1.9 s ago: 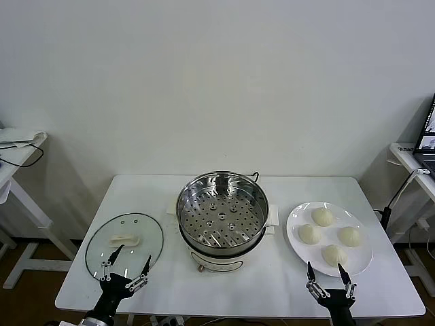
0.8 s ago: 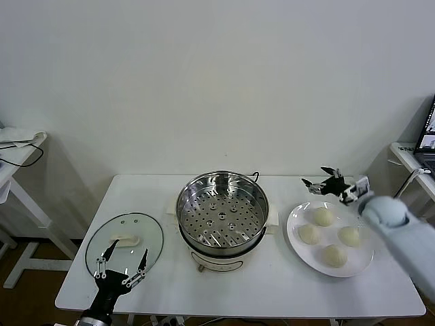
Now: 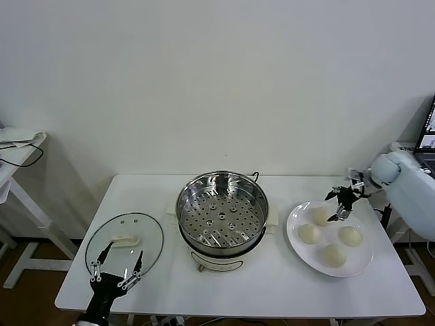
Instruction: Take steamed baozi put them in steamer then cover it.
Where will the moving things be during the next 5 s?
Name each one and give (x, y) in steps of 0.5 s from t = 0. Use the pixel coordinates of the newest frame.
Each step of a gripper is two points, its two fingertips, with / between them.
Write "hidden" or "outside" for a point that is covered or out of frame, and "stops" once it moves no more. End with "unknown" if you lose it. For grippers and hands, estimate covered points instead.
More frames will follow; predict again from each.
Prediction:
white baozi: (323, 217) (323, 217) (322, 215) (319, 200) (269, 175) (236, 180) (221, 197) stops
robot's right gripper: (326, 199)/(328, 220) (320, 203)/(325, 224) (319, 206)/(323, 221) (303, 179)/(311, 195) (244, 161)/(263, 173) (217, 187)/(238, 192) (210, 199)/(231, 201) (213, 191)/(238, 195) (275, 173)/(292, 193) (310, 208)/(319, 231) (312, 219)/(318, 241)

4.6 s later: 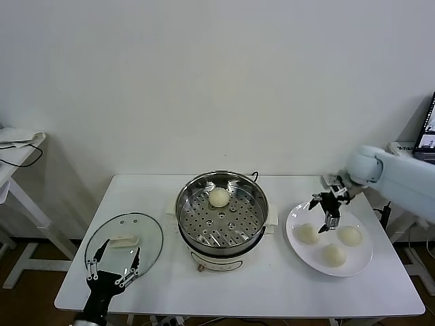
white baozi: (309, 234) (309, 232) (308, 231) (307, 220) (272, 184) (224, 193) (203, 209) (198, 216) stops
robot's right gripper: (312, 211)/(320, 234) (311, 220)/(316, 242) (307, 223)/(311, 241) (302, 201)/(307, 218) (255, 170)/(263, 188) (212, 191)/(219, 209) (197, 204)/(203, 221) (193, 207)/(200, 227) (201, 200)/(210, 224) (277, 183)/(288, 208) (327, 217)/(339, 242)

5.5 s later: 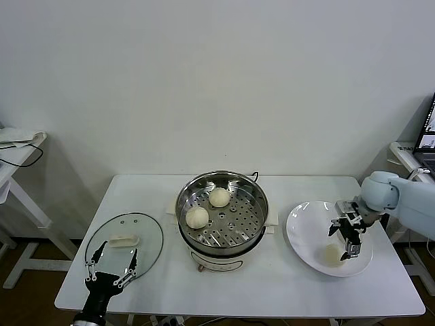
white baozi: (334, 255) (334, 255) (334, 254) (297, 216) (264, 190) (242, 215) (230, 228) (225, 233) stops
robot's right gripper: (330, 235)/(341, 259) (329, 243)/(338, 265) (328, 240)/(336, 259) (295, 190)/(309, 207) (241, 193)/(264, 200) (225, 223)/(248, 222) (219, 237)/(241, 233) (210, 242)/(236, 236) (221, 215)/(249, 215) (298, 178)/(317, 199) (341, 204)/(352, 227)

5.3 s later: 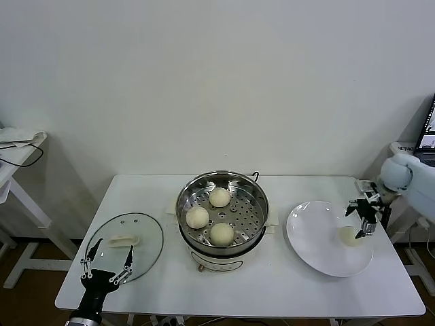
white baozi: (350, 236) (350, 235) (348, 231) (334, 214) (290, 205) (254, 199) (247, 206) (243, 212) stops
robot's left gripper: (101, 240)/(133, 247) (100, 241)/(132, 248) (101, 241)/(133, 248) (105, 236)/(137, 244) (106, 233)/(138, 241) (106, 232)/(138, 240) (103, 233)/(135, 240) (103, 233)/(135, 241) (101, 231)/(133, 238) (101, 223)/(133, 232) (102, 219)/(132, 229)
robot's right gripper: (348, 215)/(357, 237) (347, 222)/(354, 244) (348, 224)/(352, 242) (328, 193)/(335, 210) (274, 178)/(283, 196) (246, 194)/(255, 211) (240, 201)/(249, 218) (237, 205)/(246, 223) (236, 201)/(247, 223) (227, 164)/(230, 192) (268, 119)/(247, 139)

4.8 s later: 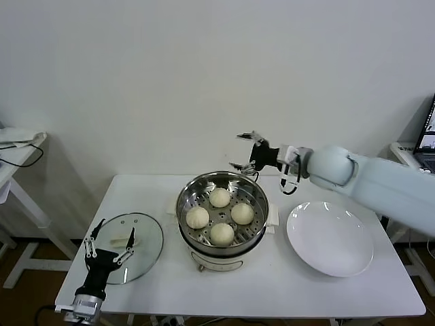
glass lid with white handle: (124, 248) (124, 248) (124, 248) (124, 248) (124, 248) (124, 248) (124, 248) (124, 248) (124, 247) (124, 232) (124, 204)
robot's left gripper: (103, 220)/(134, 229) (100, 220)/(127, 233) (108, 228)/(122, 243) (117, 233)/(124, 248) (118, 230)/(125, 244) (119, 225)/(126, 239) (121, 220)/(128, 234) (122, 222)/(126, 231) (124, 227)/(125, 229) (115, 217)/(117, 219) (105, 185)/(106, 187)
robot's right gripper: (243, 129)/(231, 155) (297, 135)/(272, 145) (331, 184)/(305, 184) (337, 200)/(311, 196) (335, 206)/(309, 202) (330, 208)/(305, 205) (330, 208)/(305, 206) (330, 207)/(304, 205) stops

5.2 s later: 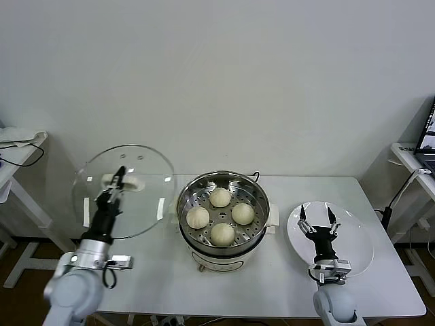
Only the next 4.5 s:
glass lid with white handle: (124, 192) (160, 197) (196, 203) (224, 207) stops
robot's left gripper: (121, 168)/(122, 170) (185, 168)/(187, 171) (217, 175)/(217, 178) (227, 181)/(227, 183) (226, 181)/(226, 184) (227, 182)/(227, 185) (226, 184)/(226, 187) (224, 180)/(224, 193) (217, 184)/(220, 204) (186, 169)/(199, 190)

